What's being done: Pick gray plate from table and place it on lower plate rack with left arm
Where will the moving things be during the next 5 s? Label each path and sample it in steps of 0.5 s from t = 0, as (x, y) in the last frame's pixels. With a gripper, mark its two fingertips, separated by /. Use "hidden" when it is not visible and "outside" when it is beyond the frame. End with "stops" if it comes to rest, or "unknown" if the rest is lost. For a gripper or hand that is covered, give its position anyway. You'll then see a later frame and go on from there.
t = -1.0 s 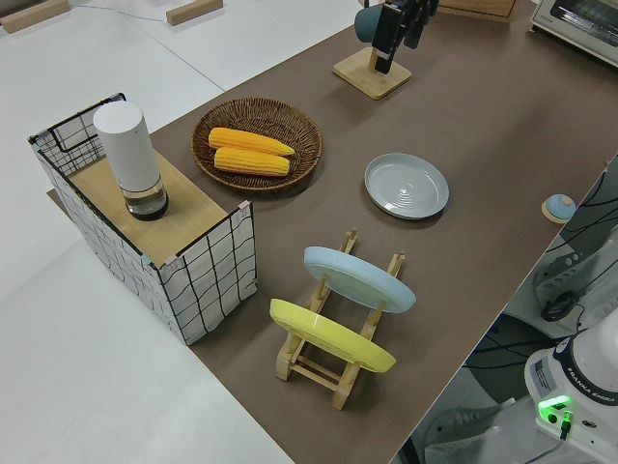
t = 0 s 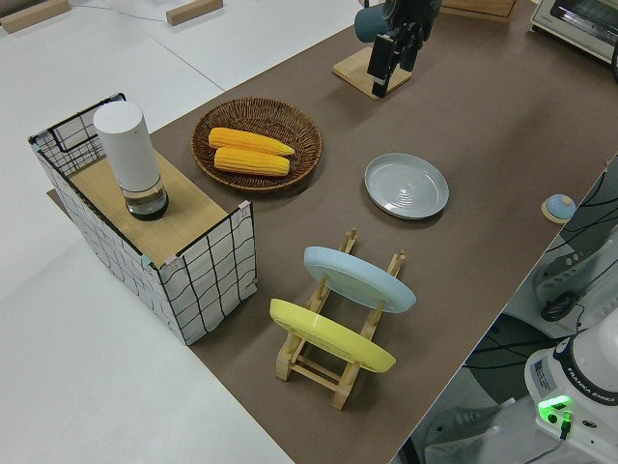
gray plate: (407, 186) (407, 186) (407, 186) (406, 186) (406, 186) (407, 186) (408, 187) (413, 182) (418, 176) (419, 175) (403, 197)
robot gripper: (378, 96)/(407, 70) (370, 152)/(397, 125) (372, 195)/(397, 168) (377, 216)/(397, 193) (384, 215)/(394, 199) (387, 214)/(394, 203) (391, 213)/(394, 206) (395, 201)/(398, 195) (401, 188)/(403, 182) (401, 179)/(404, 173) (385, 191)/(389, 185)

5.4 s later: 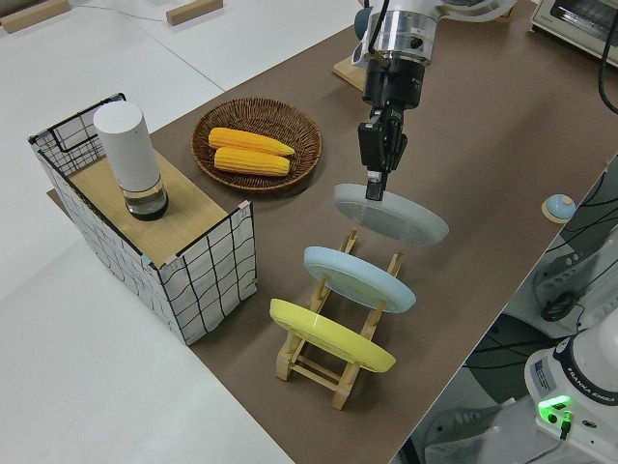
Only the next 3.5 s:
gray plate: (391, 215) (386, 219) (382, 223) (380, 228) (380, 233) stops
robot gripper: (373, 200)/(377, 194) (373, 203)/(376, 197) (373, 206)/(376, 200) (376, 211)/(378, 204) (378, 213)/(382, 206) (380, 192)/(389, 181) (380, 143)/(398, 126) (380, 94)/(408, 70)

